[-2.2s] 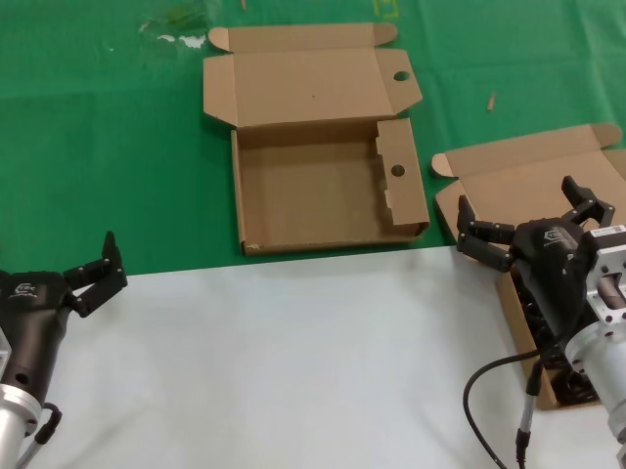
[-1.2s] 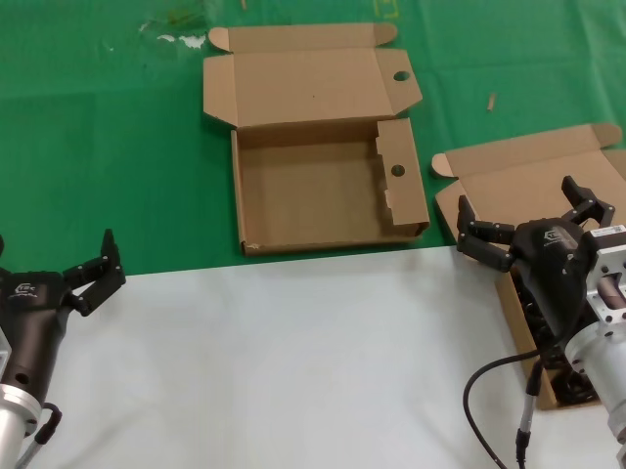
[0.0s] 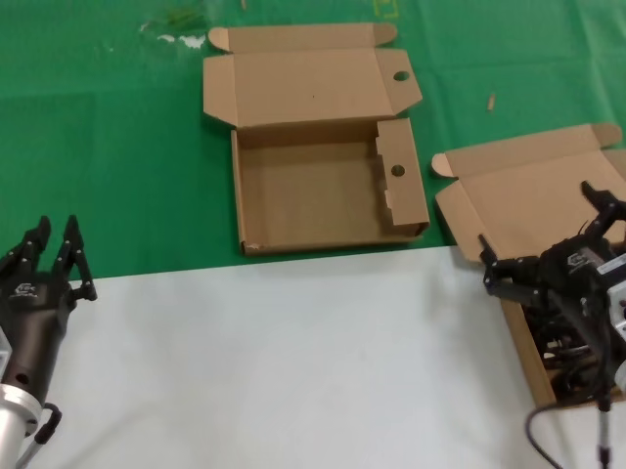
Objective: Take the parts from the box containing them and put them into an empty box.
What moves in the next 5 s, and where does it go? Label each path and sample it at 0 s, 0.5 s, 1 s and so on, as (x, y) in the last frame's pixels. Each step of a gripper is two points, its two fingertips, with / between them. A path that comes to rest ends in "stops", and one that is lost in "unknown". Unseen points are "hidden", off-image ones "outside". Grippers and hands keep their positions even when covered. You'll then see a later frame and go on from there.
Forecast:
bundled black power cable: (587, 301) (587, 301) (587, 301) (587, 301) (587, 301) (586, 295) (516, 232) (428, 154) (353, 142) (315, 165) (308, 180)
robot's right gripper: (482, 241)/(579, 190) (519, 319)/(565, 220) (593, 356)/(586, 253) (613, 352)/(591, 263) (590, 338)/(575, 282) (580, 321)/(572, 293) (574, 273)/(570, 257) (442, 150)/(441, 132) (337, 149)/(335, 133) (304, 174)/(302, 157) (303, 164)/(300, 135)

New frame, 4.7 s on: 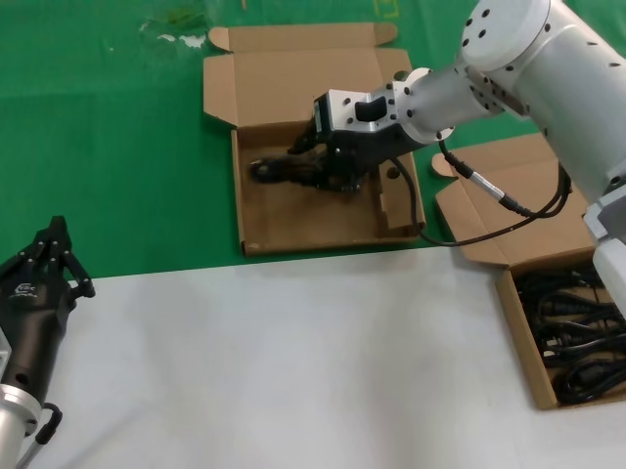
bundled black power cable: (307, 172) (309, 185) stops
robot's left gripper: (53, 218)/(59, 218) (53, 218)/(59, 218) (53, 218)/(59, 218) (47, 218)/(64, 218) (28, 222)/(81, 221) (6, 229)/(98, 227) outside/(105, 232) stops
robot's right gripper: (299, 177)/(297, 159) (297, 141)/(295, 96) (292, 141)/(310, 52) (286, 148)/(324, 46) (296, 147)/(358, 55) (330, 149)/(410, 79) (385, 165)/(476, 119) (451, 196)/(550, 174) (462, 202)/(561, 183) stops

